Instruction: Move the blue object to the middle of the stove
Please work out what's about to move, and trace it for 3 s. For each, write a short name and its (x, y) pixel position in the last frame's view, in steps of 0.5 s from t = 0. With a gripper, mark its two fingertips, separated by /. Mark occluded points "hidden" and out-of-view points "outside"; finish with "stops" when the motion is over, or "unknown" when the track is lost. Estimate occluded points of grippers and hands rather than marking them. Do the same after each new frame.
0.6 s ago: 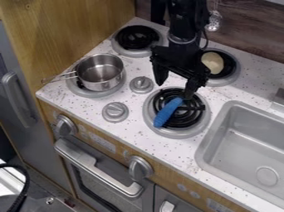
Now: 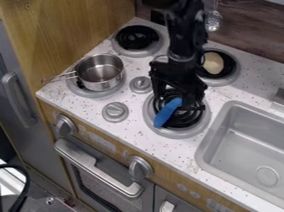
blue-handled utensil: (169, 112) (170, 114) (172, 117) (169, 98) (165, 66) (146, 59) (139, 58)
black robot gripper: (158, 99)/(185, 111) (166, 103)/(186, 112) (174, 107)/(188, 114) (174, 89)/(184, 95) (168, 57)/(178, 62) (148, 50)/(158, 54) (141, 49)/(151, 54)

